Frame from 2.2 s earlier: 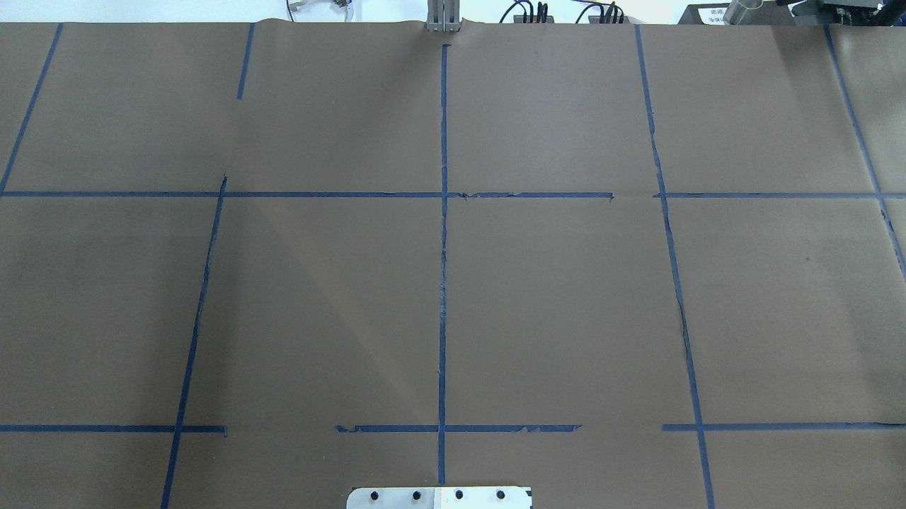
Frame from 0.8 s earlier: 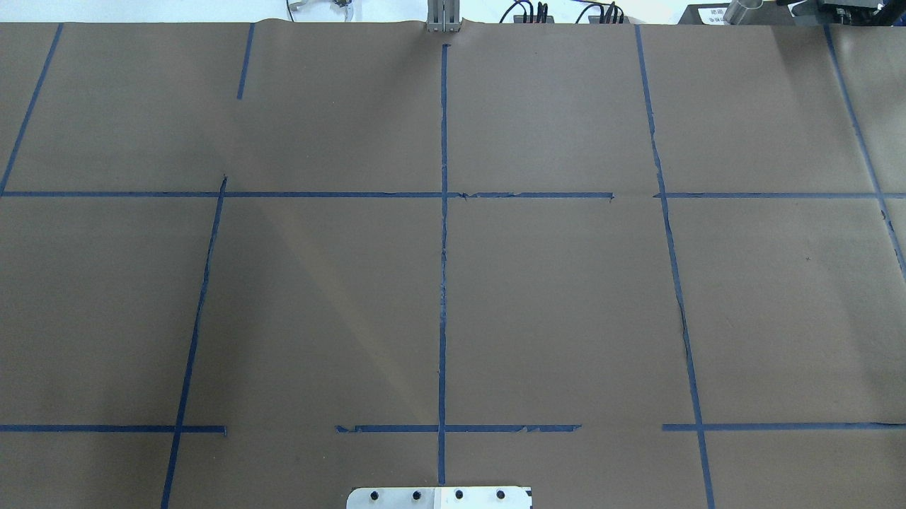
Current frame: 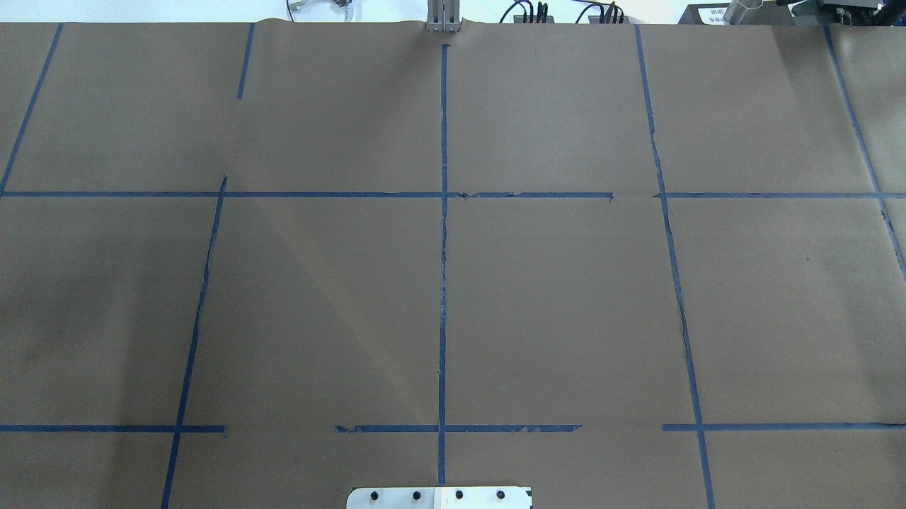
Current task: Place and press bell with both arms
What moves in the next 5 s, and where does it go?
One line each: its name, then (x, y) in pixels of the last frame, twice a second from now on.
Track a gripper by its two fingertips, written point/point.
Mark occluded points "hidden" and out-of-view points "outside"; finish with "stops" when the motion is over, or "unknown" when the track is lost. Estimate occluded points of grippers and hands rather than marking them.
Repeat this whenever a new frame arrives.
blue call bell: hidden hidden hidden hidden hidden hidden hidden hidden (176, 187) (321, 190) (440, 221)
robot's left gripper: outside outside outside outside outside outside outside (12, 244)/(50, 252) (163, 187)/(200, 189) (318, 192)/(355, 189) (420, 224)/(455, 218)

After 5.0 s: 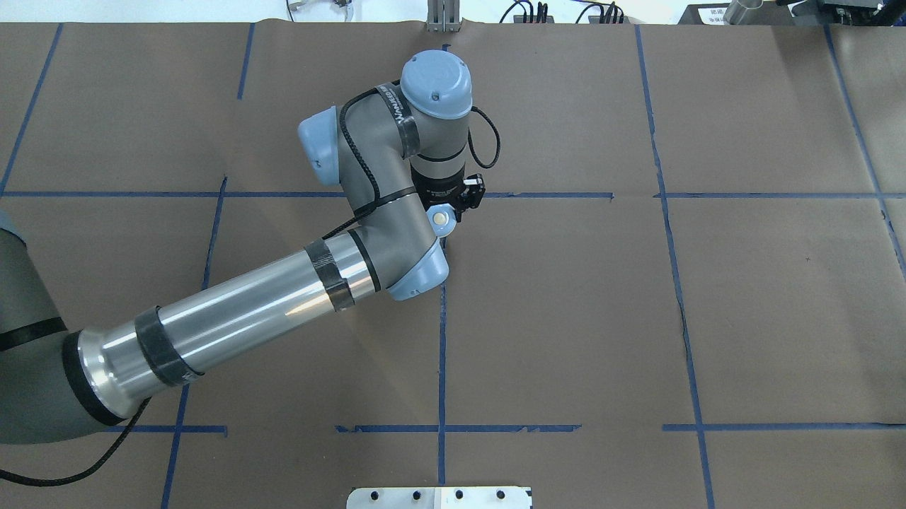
robot's left gripper: (420, 224)/(455, 218) (433, 226)/(467, 220) (425, 218)/(463, 214) (402, 193)/(453, 188) (298, 169)/(353, 172) (117, 145)/(171, 158) outside outside outside stops
robot's right gripper: outside outside outside outside outside (816, 185)/(865, 179) (662, 185)/(713, 183) (527, 224)/(583, 225) (432, 246)/(481, 248) (423, 211)/(435, 211) (437, 186)/(437, 186)

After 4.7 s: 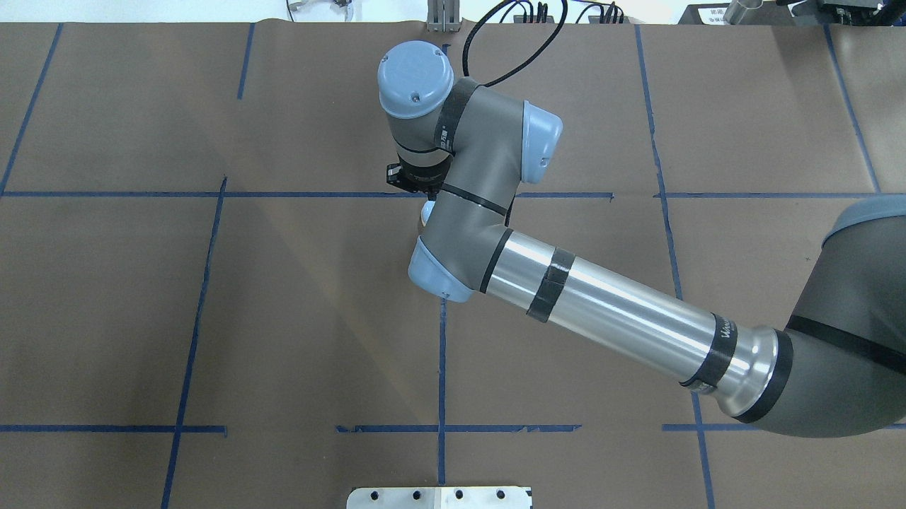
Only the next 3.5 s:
robot's right gripper: (432, 196)/(432, 196) (438, 188)/(438, 188) (437, 199)/(437, 199) (435, 206)/(435, 206) (426, 184)/(426, 184) (463, 128)/(494, 130) (601, 111)/(654, 107) (798, 155)/(850, 137)

